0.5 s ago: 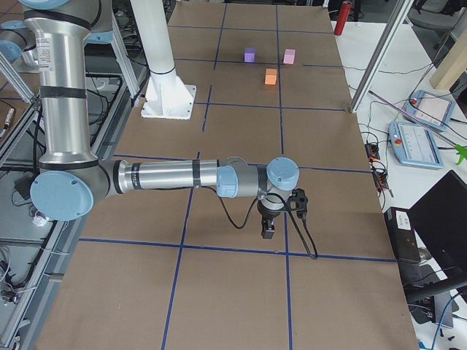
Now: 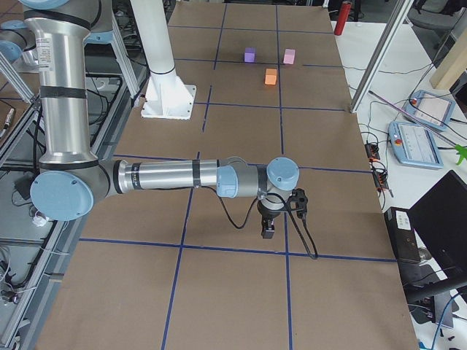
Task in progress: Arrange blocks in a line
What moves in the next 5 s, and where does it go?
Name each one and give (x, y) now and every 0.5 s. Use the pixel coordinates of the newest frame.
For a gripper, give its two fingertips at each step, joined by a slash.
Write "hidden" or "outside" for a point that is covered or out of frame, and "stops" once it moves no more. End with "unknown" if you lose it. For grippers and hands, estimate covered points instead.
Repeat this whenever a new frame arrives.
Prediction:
orange block: (271, 77) (271, 77) (271, 77) (271, 77) (272, 74) (273, 69) (275, 64) (274, 58) (269, 53) stops
right gripper: outside outside (278, 52)/(278, 49) (278, 61)/(278, 57) (277, 69)/(277, 65) (276, 68)/(276, 63) (274, 66)/(274, 62) (271, 62)/(271, 58) (266, 58)/(266, 53) outside outside

